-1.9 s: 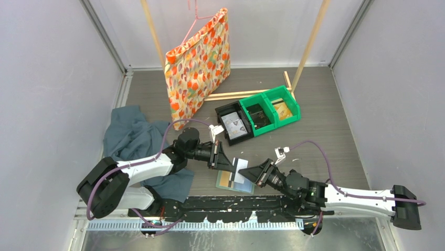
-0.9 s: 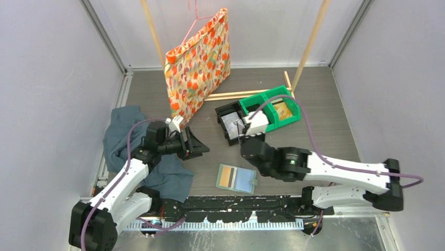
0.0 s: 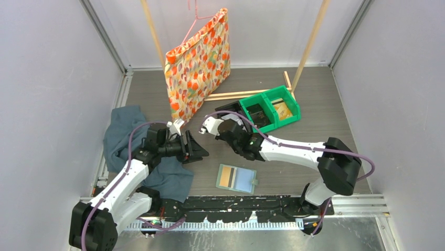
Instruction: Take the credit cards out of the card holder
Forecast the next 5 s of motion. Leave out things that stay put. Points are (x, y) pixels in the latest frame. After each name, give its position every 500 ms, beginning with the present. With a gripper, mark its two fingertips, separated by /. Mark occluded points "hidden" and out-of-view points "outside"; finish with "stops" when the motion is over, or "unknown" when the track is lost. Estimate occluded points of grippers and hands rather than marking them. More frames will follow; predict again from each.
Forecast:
robot's left gripper: (202, 158)/(208, 153) (202, 158)/(208, 153) (203, 158)/(208, 153) (206, 157)/(212, 153) (221, 172)/(229, 169) (222, 176)/(229, 173) (223, 177)/(229, 175) (227, 179)/(232, 177) stops
robot's right gripper: (230, 124)/(230, 124) (233, 120)/(233, 119) (232, 121)/(235, 113) (236, 120)/(246, 111) (238, 168)/(246, 167) (232, 174)/(234, 175) (238, 174)/(240, 175) (235, 174)/(239, 177) (236, 175)/(240, 179) (237, 174)/(239, 177) (238, 178)/(239, 178)

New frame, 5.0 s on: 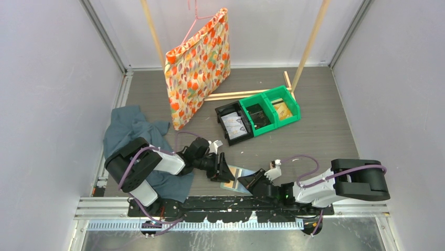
robot's left gripper: (230, 181)/(235, 179) (230, 181)/(235, 179) (230, 181)/(235, 179) (230, 181)/(235, 179) (230, 173)/(236, 171) (227, 175)/(233, 173) (225, 174)/(231, 173) (218, 175)/(225, 174) (223, 177)/(228, 175) (228, 176)/(232, 175) (230, 176)/(230, 176)
robot's right gripper: (238, 178)/(239, 179) (236, 178)/(237, 178) (237, 180)/(237, 180) (245, 181)/(245, 181) stops

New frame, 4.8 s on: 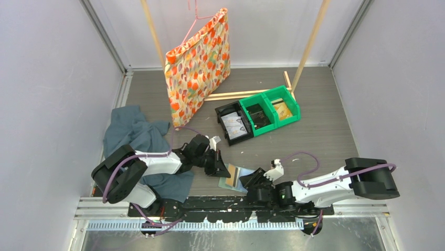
light blue-green card holder: (238, 179) (241, 180) (244, 180) (243, 179) (238, 171) (237, 166) (240, 165) (239, 165) (240, 165) stops
orange credit card: (233, 176) (238, 177) (242, 177) (241, 176) (239, 170) (237, 166) (237, 164) (236, 164) (236, 164) (237, 164) (239, 164)
robot's left gripper: (230, 176)/(230, 176) (236, 178)/(236, 178) (239, 177)/(239, 177) (239, 178)/(239, 178) (237, 171)/(237, 171) (234, 166)/(234, 166) (233, 165)/(233, 165) (232, 166)/(232, 166) (230, 164)/(231, 163) (229, 163)/(229, 163) (223, 157)/(223, 157)
robot's right gripper: (241, 178)/(245, 180) (242, 177)/(247, 182) (245, 178)/(251, 182) (243, 177)/(248, 181) (240, 172)/(242, 175) (238, 170)/(239, 171) (240, 168)/(241, 168) (240, 168)/(240, 168) (240, 168)/(240, 168) (242, 168)/(242, 168) (244, 168)/(244, 168)

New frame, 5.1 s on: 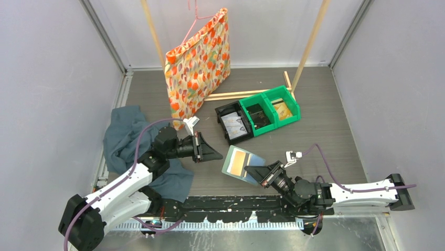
robot's left gripper: (222, 156)/(222, 156) (221, 158)/(225, 155) (224, 162)/(227, 159) (227, 166)/(229, 164) (228, 166)/(228, 165) (226, 166)/(226, 166) (225, 166)/(225, 166) (225, 166)/(231, 164) (230, 172)/(234, 170) stops

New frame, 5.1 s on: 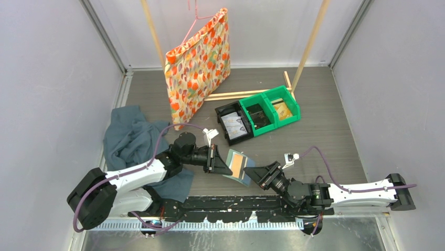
light blue-green card holder: (239, 167) (239, 167) (240, 166) (242, 166) (241, 165) (232, 164) (224, 164) (223, 165) (224, 169) (225, 173) (225, 173)
orange credit card: (238, 166) (238, 166) (239, 166) (240, 164) (241, 164) (243, 165) (252, 163) (265, 156) (282, 139) (296, 123) (291, 118)
robot's left gripper: (232, 173)/(232, 173) (232, 173)/(232, 173) (234, 171)/(234, 171) (234, 171)/(234, 171) (228, 167)/(228, 167) (221, 164)/(221, 164) (217, 164)/(217, 164) (219, 164)/(219, 164) (228, 166)/(228, 166) (212, 169)/(221, 167) (206, 166)/(217, 164)
robot's right gripper: (244, 169)/(246, 171) (243, 169)/(245, 172) (244, 168)/(245, 170) (244, 167)/(245, 168) (244, 168)/(244, 168) (246, 169)/(246, 169) (255, 165)/(255, 165) (273, 160)/(273, 160) (287, 147)/(288, 147) (291, 125)/(291, 125) (281, 104)/(281, 104)

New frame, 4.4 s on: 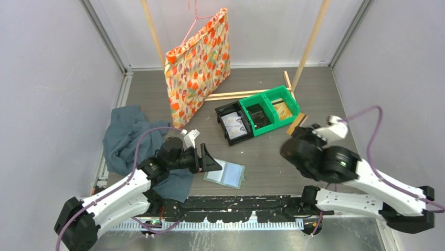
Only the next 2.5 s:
orange credit card: (297, 124) (292, 118) (287, 112) (283, 109) stops
robot's left gripper: (213, 169)/(221, 167) (206, 166)/(216, 165) (208, 162)/(220, 161) (205, 163)/(218, 162) (203, 166)/(216, 166) (202, 151)/(216, 152)
robot's right gripper: (297, 128)/(297, 128) (281, 107)/(281, 107) (289, 102)/(289, 102) (289, 110)/(289, 110) (277, 99)/(290, 112) (298, 84)/(313, 100)

